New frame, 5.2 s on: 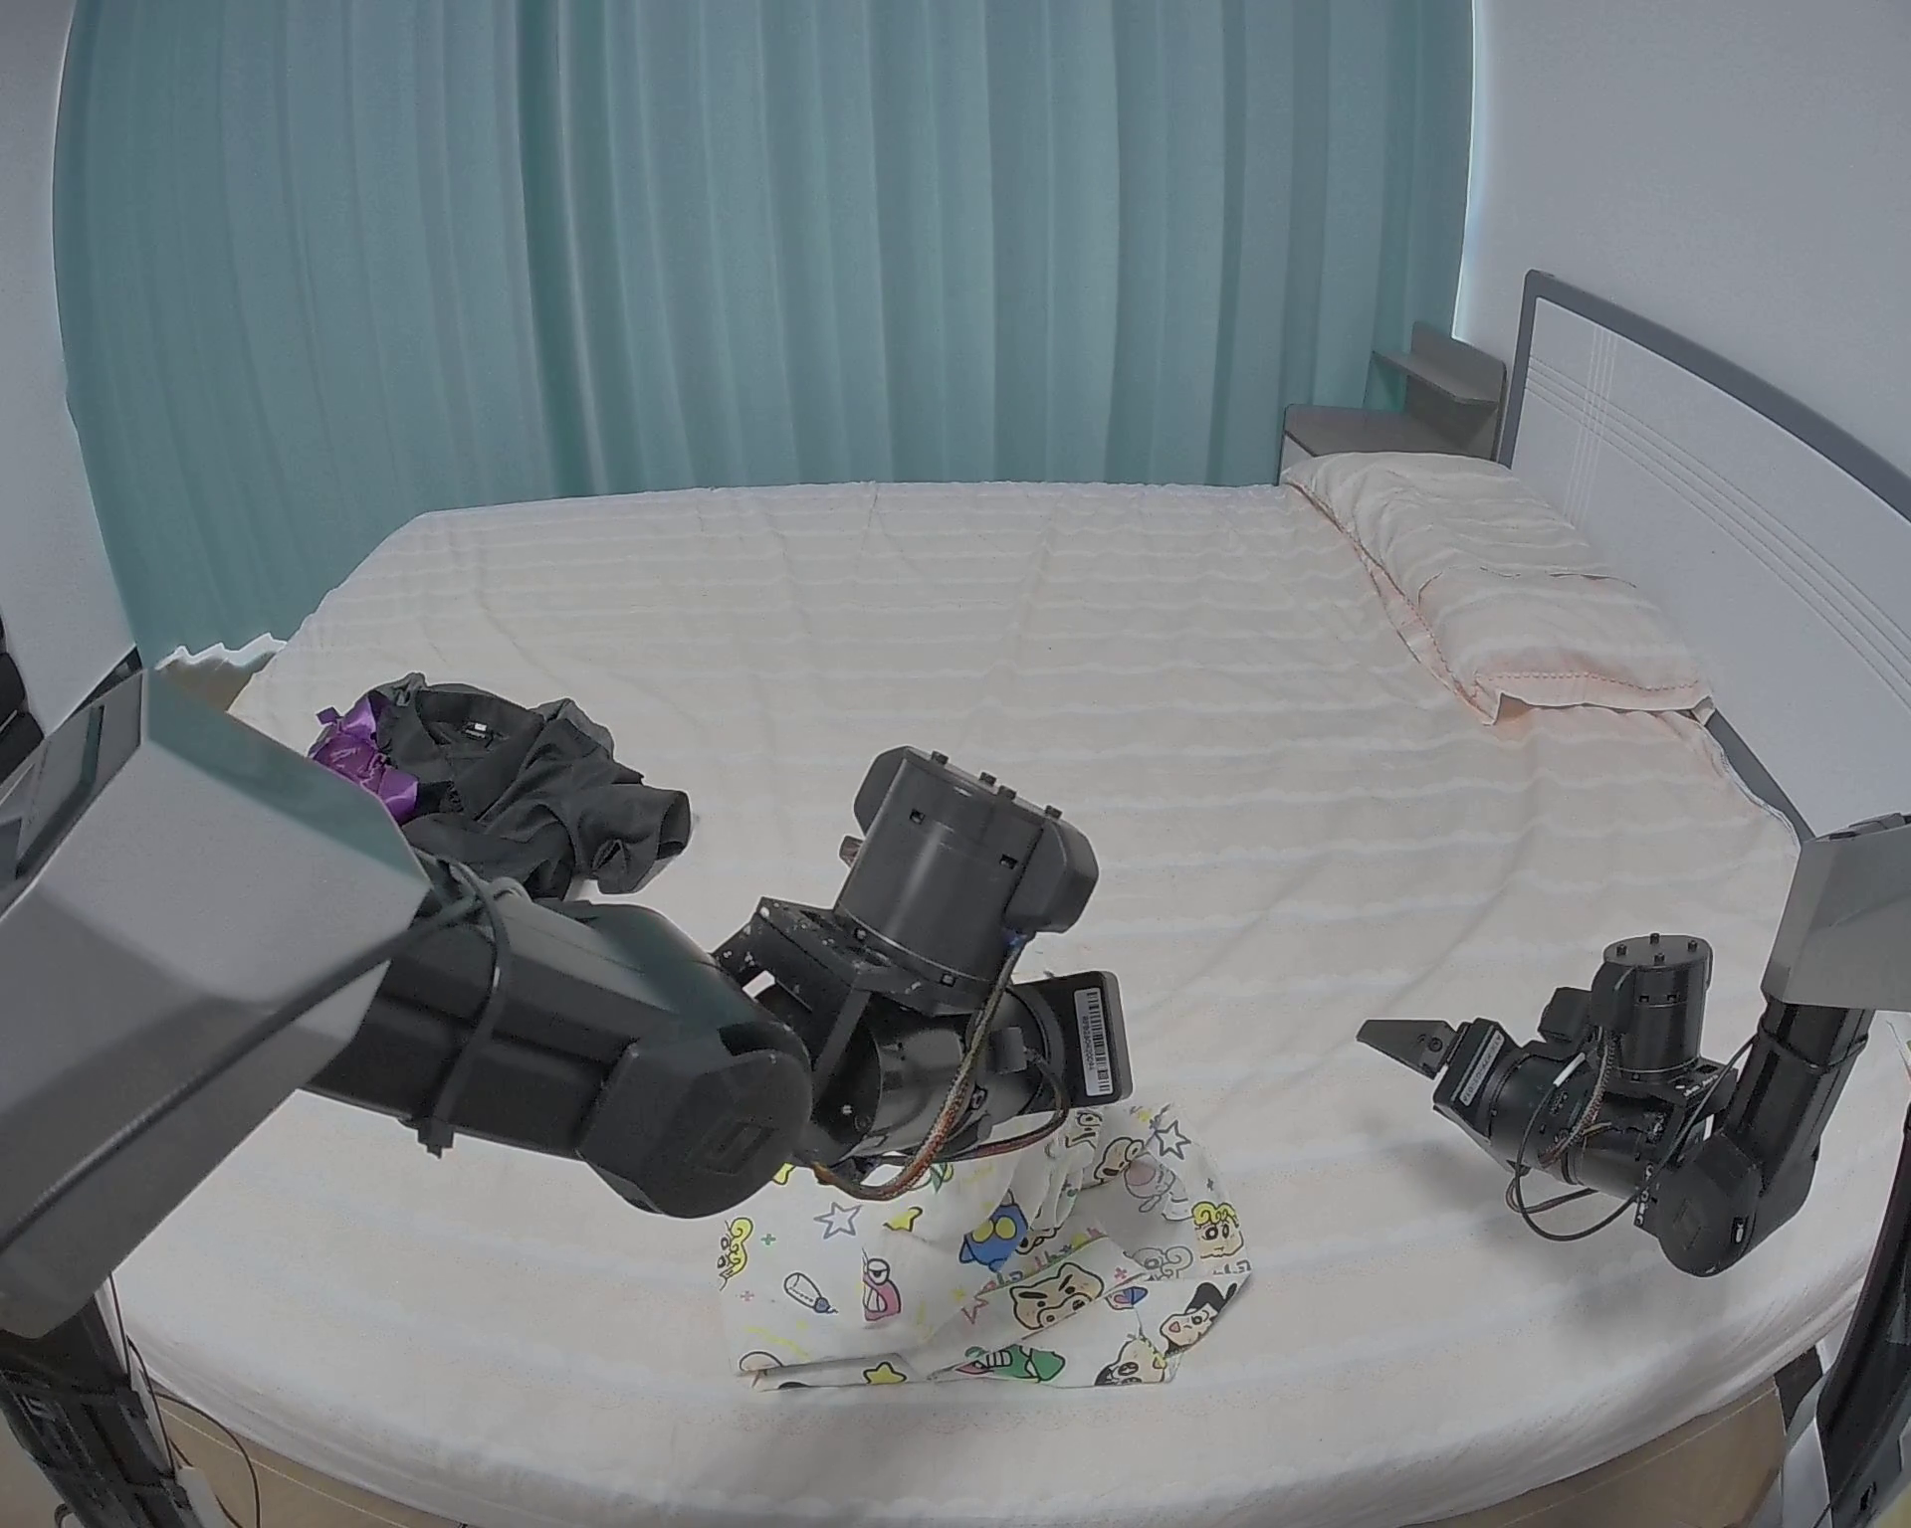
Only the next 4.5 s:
white cartoon-print pajama shirt: [976, 1218] [985, 1228] [988, 1232] [997, 1230] [1026, 1231] [1077, 1242] [1097, 1243] stops
robot's left gripper: [1034, 1045]/[1099, 1036] [977, 1050]/[1159, 1009] [787, 1177]/[950, 1104] [721, 1195]/[856, 1095] [705, 1214]/[836, 1116] stops
robot's right gripper: [1366, 1032]/[1439, 1101] [1366, 1033]/[1440, 1102] [1318, 1076]/[1400, 1136] [1251, 1207]/[1353, 1229] [1235, 1253]/[1339, 1262] [1239, 1288]/[1338, 1288] [1303, 1287]/[1310, 1287] [1342, 1280]/[1353, 1279] [1283, 1314]/[1379, 1298] [1318, 1332]/[1325, 1331]

